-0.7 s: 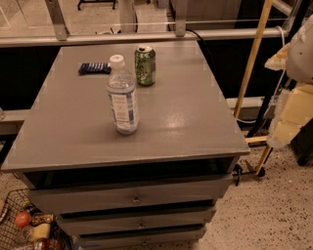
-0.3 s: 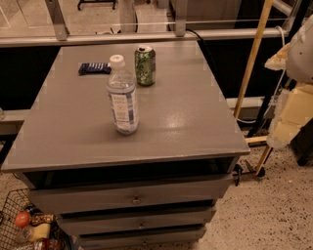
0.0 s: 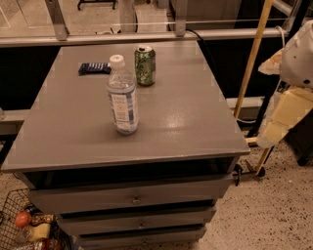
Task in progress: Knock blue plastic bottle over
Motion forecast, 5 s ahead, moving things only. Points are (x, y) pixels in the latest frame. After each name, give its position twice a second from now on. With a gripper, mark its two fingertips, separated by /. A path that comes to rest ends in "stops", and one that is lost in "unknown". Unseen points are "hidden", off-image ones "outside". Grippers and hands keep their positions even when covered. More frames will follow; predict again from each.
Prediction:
robot gripper: (262, 145)/(260, 69) (213, 131)/(216, 70) (186, 123)/(194, 70) (171, 121)/(183, 71) (157, 122)/(169, 73) (144, 121)/(155, 72) (135, 119)/(144, 71) (128, 117)/(136, 70) (124, 113)/(132, 72) (121, 103)/(125, 83) (120, 102)/(125, 83)

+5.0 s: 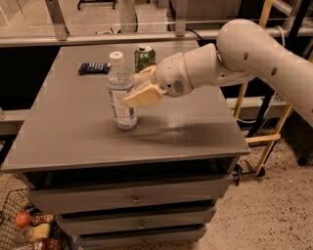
clear plastic bottle with blue label: (122, 93) (126, 91) (135, 83) (141, 80) (140, 93) (145, 98) (146, 103) (144, 107) (143, 109) stops
robot gripper: (120, 102)/(125, 83) (125, 99)/(129, 81) (134, 93)/(136, 76) (142, 90)/(141, 74) (143, 100)/(140, 84) (148, 105)/(145, 88) (148, 109)/(144, 91) (146, 114)/(142, 96) (144, 117)/(140, 98) (143, 117)/(139, 98) (145, 121)/(137, 90)

